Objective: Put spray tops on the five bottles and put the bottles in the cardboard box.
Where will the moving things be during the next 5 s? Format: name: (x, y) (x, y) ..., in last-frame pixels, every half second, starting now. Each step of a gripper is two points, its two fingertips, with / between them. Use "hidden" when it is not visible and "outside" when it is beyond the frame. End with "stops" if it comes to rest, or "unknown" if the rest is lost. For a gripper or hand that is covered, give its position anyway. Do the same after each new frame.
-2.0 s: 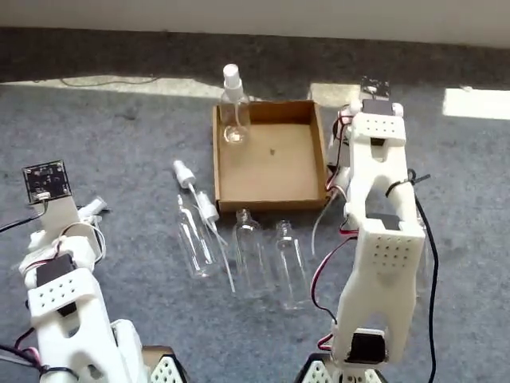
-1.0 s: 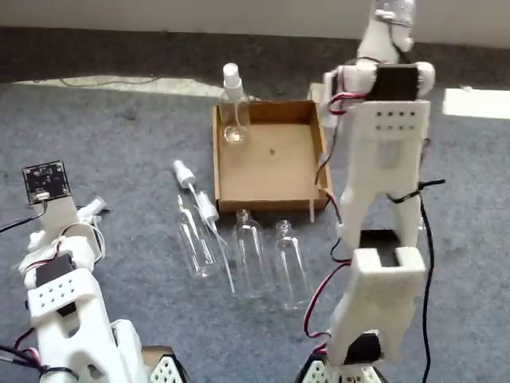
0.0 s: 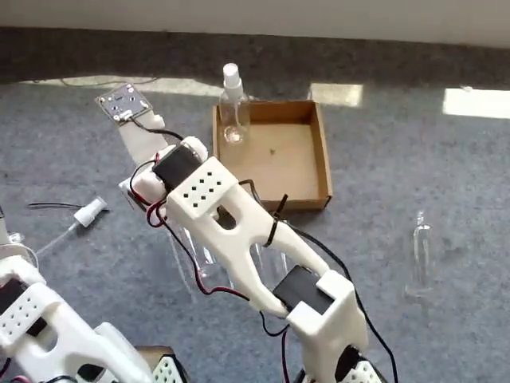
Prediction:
white spray top with tube: (165, 227) (102, 281) (101, 281) (100, 281) (100, 281) (100, 281) (100, 281) (100, 281) (100, 281) (96, 280) (73, 240)
left gripper: (0, 275)/(25, 251) (22, 267)/(62, 250) (38, 260)/(76, 243) (45, 258)/(83, 242) (47, 259)/(85, 244) (49, 261)/(87, 245) (47, 261)/(85, 245) (51, 268)/(88, 249) (59, 275)/(95, 259) (81, 272)/(102, 263) (60, 225)/(82, 216)
right gripper: (149, 214)/(168, 203) (182, 194)/(213, 177) (334, 201)/(372, 202) (394, 209)/(435, 217) (392, 217)/(433, 225) (389, 224)/(431, 234) (404, 205)/(442, 215) (407, 200)/(444, 210) (406, 200)/(443, 211) (405, 200)/(441, 211) (402, 187)/(437, 195)

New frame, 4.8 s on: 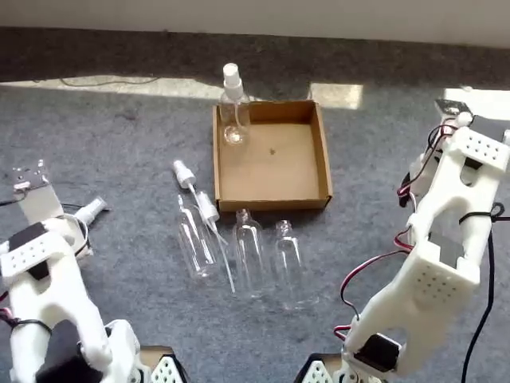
white spray top with tube: (80, 265) (62, 203) (127, 150) (191, 97) (228, 52) (278, 90) (290, 99) (289, 96) (289, 105) (287, 120) (280, 146)
clear plastic bottle: hidden (426, 194) (371, 200) (316, 206) (290, 218) (289, 222) (289, 223) (289, 223) (289, 223) (290, 222) (289, 210)
left gripper: (65, 255)/(86, 246) (51, 180)/(76, 172) (119, 122)/(147, 121) (186, 64)/(218, 71) (206, 14)/(249, 14) (265, 52)/(302, 57) (278, 61)/(314, 68) (277, 57)/(314, 63) (280, 67)/(315, 72) (280, 84)/(313, 90) (271, 116)/(302, 124)
right gripper: (402, 205)/(437, 214) (402, 159)/(438, 166) (344, 167)/(381, 166) (286, 176)/(323, 167) (258, 188)/(288, 174) (258, 200)/(288, 181) (257, 203)/(287, 182) (257, 203)/(287, 182) (258, 204)/(289, 182) (261, 204)/(290, 180) (261, 189)/(291, 170)

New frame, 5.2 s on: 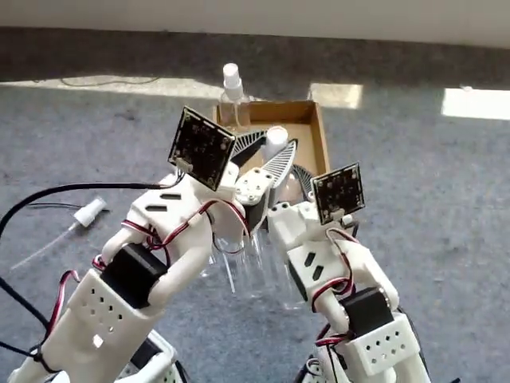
white spray top with tube: (278, 158) (278, 164) (278, 160) (280, 171) (281, 172) (284, 174) (280, 172) (262, 139) (238, 105) (232, 99) (233, 109)
clear plastic bottle: (288, 202) (289, 203) (288, 203) (288, 203) (288, 203) (288, 203) (288, 203) (271, 169) (247, 134) (238, 128) (238, 135)
left gripper: (266, 132)/(296, 140) (268, 140)/(298, 149) (260, 141)/(308, 154) (259, 119)/(294, 136) (235, 108)/(269, 124) (231, 114)/(265, 127) (163, 91)/(200, 98) (76, 197)/(118, 191) (66, 241)/(106, 231) (68, 245)/(107, 235) (68, 245)/(107, 235)
right gripper: (261, 180)/(292, 165) (261, 180)/(293, 165) (257, 176)/(292, 163) (257, 176)/(292, 163) (258, 176)/(292, 163) (258, 177)/(292, 163) (257, 176)/(291, 163) (243, 149)/(278, 138) (222, 115)/(255, 105) (214, 105)/(247, 96) (215, 117)/(246, 110)

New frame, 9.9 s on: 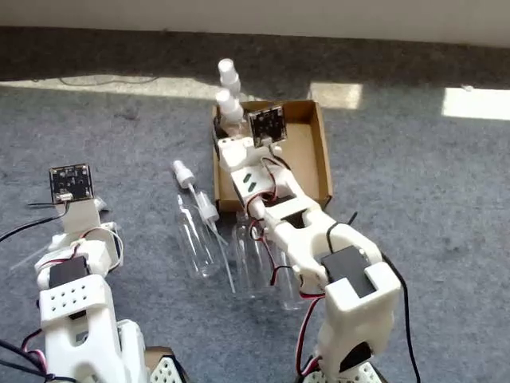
white spray top with tube: (231, 112) (237, 113) (239, 116) stops
clear plastic bottle: (292, 267) (292, 267) (292, 267) (292, 267) (292, 267) (292, 267) (292, 267) (298, 269) (343, 277) (406, 275) hidden
right gripper: (216, 117)/(249, 110) (218, 117)/(260, 109) (219, 111)/(262, 104) (219, 107)/(264, 99) (232, 149)/(279, 135) (261, 236)/(301, 219) (263, 256)/(300, 238) (272, 260)/(303, 244) (314, 266)/(346, 257) (388, 245)/(423, 252) (394, 249)/(428, 257)

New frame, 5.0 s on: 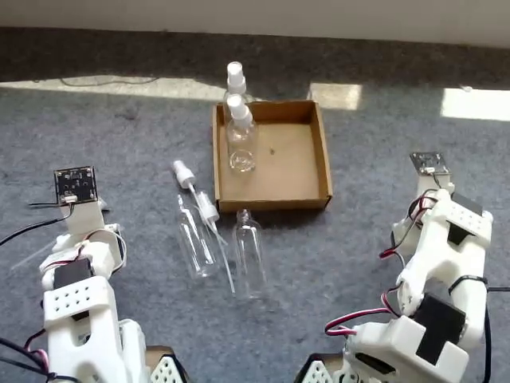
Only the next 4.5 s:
clear plastic bottle: hidden hidden hidden hidden (419, 224) (387, 244) (362, 247) (361, 248) (361, 248) (348, 251)
left gripper: (71, 247)/(110, 237) (71, 247)/(110, 237) (70, 246)/(109, 236) (66, 236)/(104, 227) (60, 209)/(93, 209) (71, 193)/(91, 217) (78, 202)/(90, 228) (83, 205)/(95, 229) (89, 207)/(99, 230) (78, 197)/(89, 218)
right gripper: (394, 249)/(428, 257) (394, 241)/(428, 249) (396, 234)/(430, 243) (400, 216)/(434, 224) (393, 200)/(428, 203) (360, 225)/(392, 216) (334, 232)/(366, 219) (333, 233)/(365, 220) (332, 233)/(364, 220) (315, 235)/(347, 222)

